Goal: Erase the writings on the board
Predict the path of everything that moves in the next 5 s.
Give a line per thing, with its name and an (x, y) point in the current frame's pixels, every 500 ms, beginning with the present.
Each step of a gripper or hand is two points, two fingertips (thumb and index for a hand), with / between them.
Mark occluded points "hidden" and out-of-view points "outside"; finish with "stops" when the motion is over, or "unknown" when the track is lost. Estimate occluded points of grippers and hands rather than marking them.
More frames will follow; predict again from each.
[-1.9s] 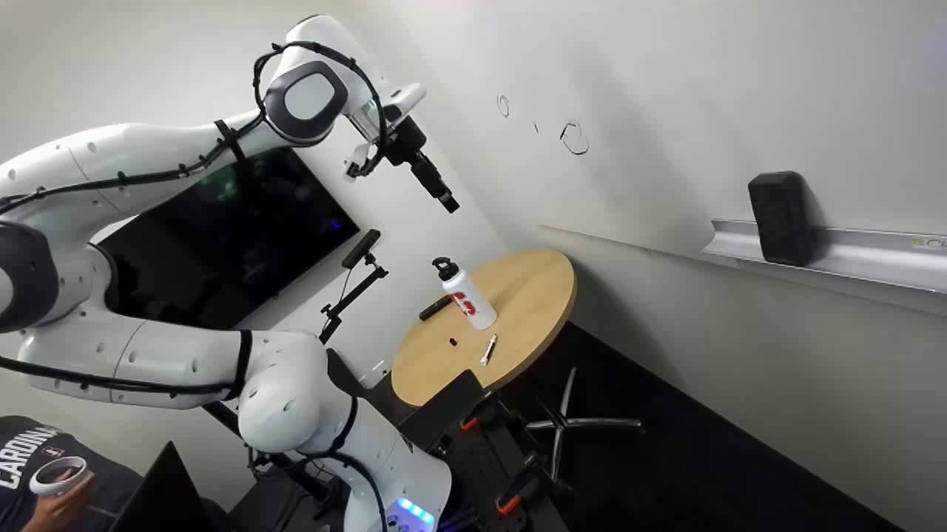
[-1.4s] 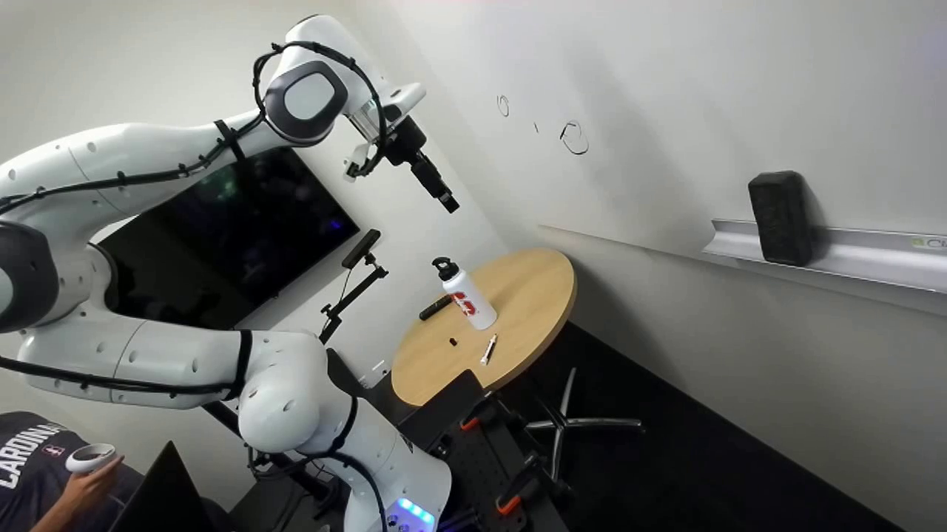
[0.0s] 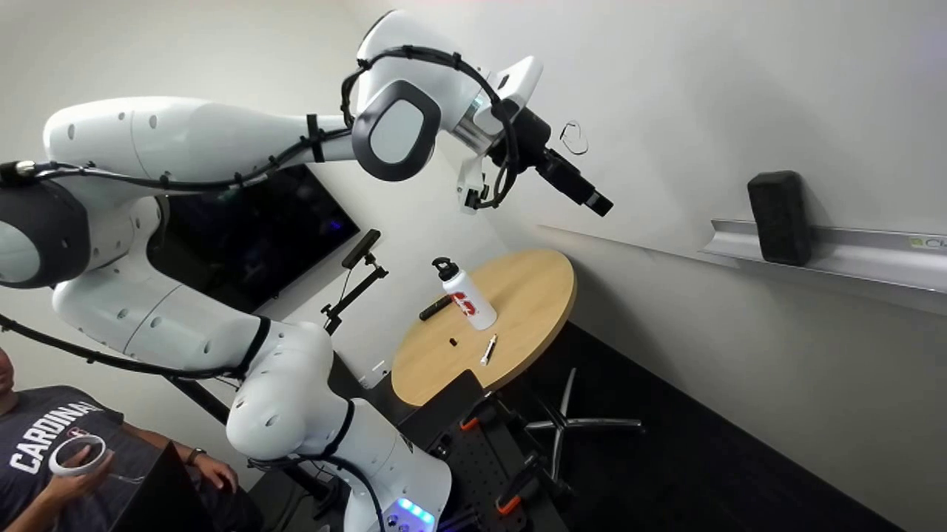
white VR controller: (78, 460) (92, 504) (104, 529) (50, 478) (71, 510) (64, 519) (64, 523) (71, 518) (86, 505) (98, 495) (99, 497)
human hand on the left: (80, 455)/(111, 455) (96, 497)/(127, 486) outside (56, 473)/(86, 466) (77, 504)/(108, 495) (70, 516)/(101, 507) (70, 521)/(101, 512) (77, 514)/(109, 505) (90, 501)/(121, 491) (101, 491)/(130, 481) (102, 492)/(131, 483)
gripper: (609, 208)/(588, 190) (631, 192)/(605, 177) (699, 217)/(660, 207) (706, 233)/(666, 224) (708, 223)/(668, 217) (772, 237)/(719, 231) (801, 235)/(739, 231) (820, 243)/(751, 238) (813, 238)/(745, 234) (797, 232)/(733, 230) (801, 234)/(739, 231)

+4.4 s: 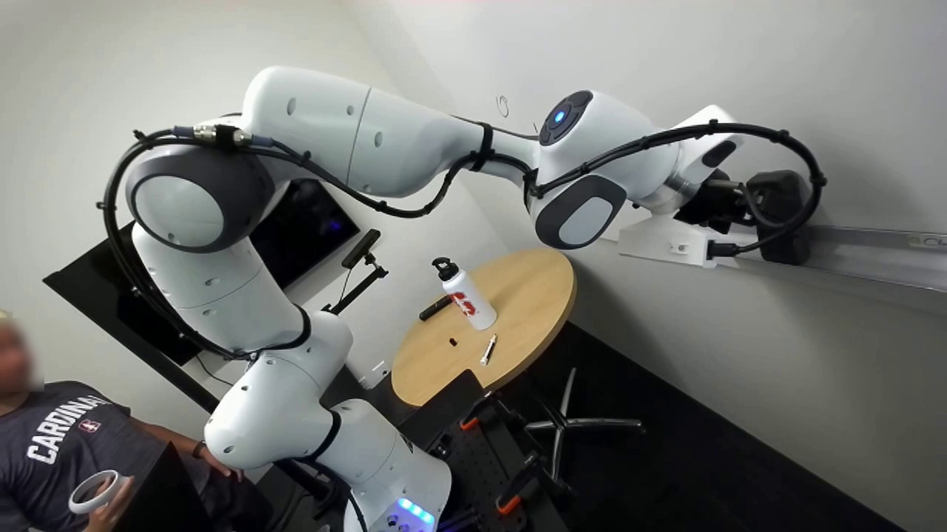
black whiteboard eraser: (781, 219) (781, 219) (781, 219) (781, 219) (783, 216) (730, 183) (694, 174) (673, 169) (680, 167) (661, 161) (605, 150)
white VR controller: (98, 495) (99, 497) (100, 499) (101, 501) (41, 471) (33, 429) (81, 437) (113, 442) (105, 435) (108, 419) (110, 420)
human hand on the left: (101, 491)/(130, 480) (102, 492)/(131, 482) (103, 494)/(132, 484) (104, 495)/(133, 486) (47, 467)/(77, 457) (39, 427)/(67, 415) (82, 438)/(108, 431) (111, 446)/(135, 443) (102, 440)/(126, 436) (105, 424)/(129, 419) (106, 424)/(130, 419)
human hand on the right: (223, 474)/(240, 479) (223, 474)/(240, 479) (223, 474)/(240, 479) (223, 474)/(240, 479) (223, 474)/(240, 479) (219, 476)/(234, 482) (164, 447)/(161, 452) (128, 430)/(116, 435) (140, 441)/(142, 446) (160, 455)/(170, 462) (191, 472)/(202, 480)
gripper: (798, 231)/(733, 230) (801, 235)/(738, 232) (805, 225)/(742, 223) (802, 223)/(758, 221) (801, 220)/(765, 219) (748, 186)/(716, 191) (680, 167)/(657, 178) (682, 170)/(658, 180) (735, 196)/(706, 198) (665, 154)/(644, 163) (605, 142)/(590, 156)

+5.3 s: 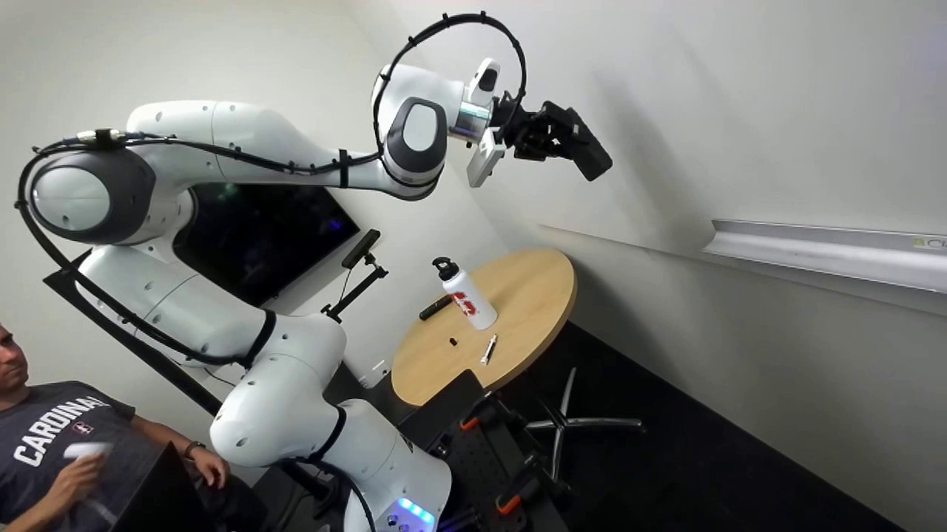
black whiteboard eraser: (583, 145) (568, 147) (552, 144) (546, 130) (556, 129) (568, 127) (577, 123) (573, 125) (560, 131) (548, 138) (549, 139)
white VR controller: (87, 455) (91, 462) (94, 470) (110, 478) (127, 480) (139, 482) (145, 479) (152, 462) (170, 445) (171, 436) (159, 458)
human hand on the left: (81, 461)/(105, 457) (77, 469)/(99, 469) (74, 477)/(95, 479) (99, 486)/(119, 487) (116, 492)/(133, 490) (127, 498)/(142, 492) outside (138, 482)/(152, 474) outside (172, 436)/(188, 434) outside
gripper: (588, 138)/(574, 153) (590, 141)/(575, 155) (554, 139)/(543, 152) (550, 123)/(540, 137) (559, 128)/(549, 139) (571, 123)/(562, 132) (580, 121)/(570, 129) (577, 123)/(567, 131) (562, 130)/(552, 138) (548, 136)/(538, 144) (542, 136)/(532, 144)

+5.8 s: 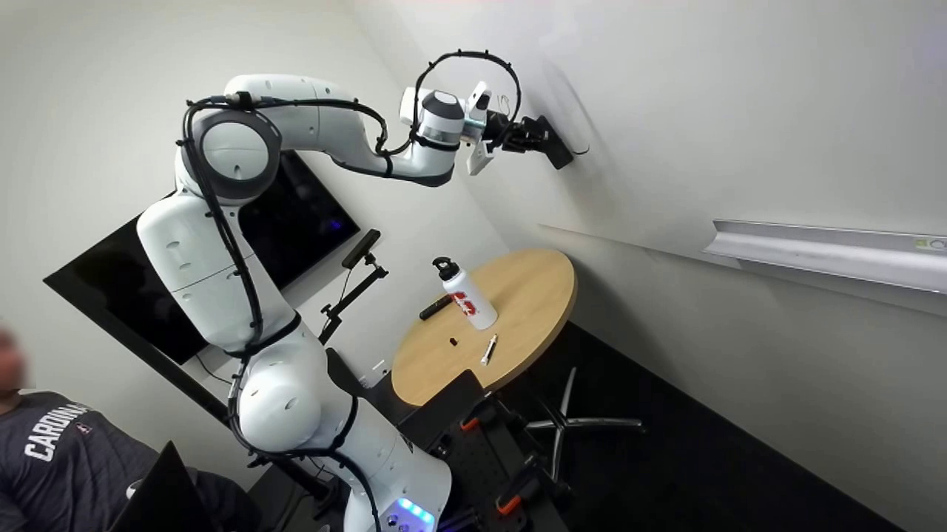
black whiteboard eraser: (552, 142) (567, 141) (579, 137) (573, 151) (531, 200) (504, 237) (502, 254) (501, 273) (509, 286) (518, 300) (522, 307)
white VR controller: (139, 494) (123, 511) (108, 510) (95, 490) (82, 485) (101, 475) (162, 467) (184, 473) hidden hidden hidden
human hand on the left: outside outside outside (86, 499)/(111, 496) (70, 494)/(95, 491) (85, 485)/(108, 483) (132, 476)/(149, 474) outside outside outside outside
gripper: (555, 140)/(546, 148) (569, 141)/(560, 147) (584, 137)/(575, 142) (584, 145)/(572, 151) (532, 213)/(520, 217) (510, 230)/(498, 235) (509, 255)/(496, 259) (508, 275)/(495, 277) (519, 292)/(506, 292) (524, 299)/(512, 299) (527, 299)/(508, 299)

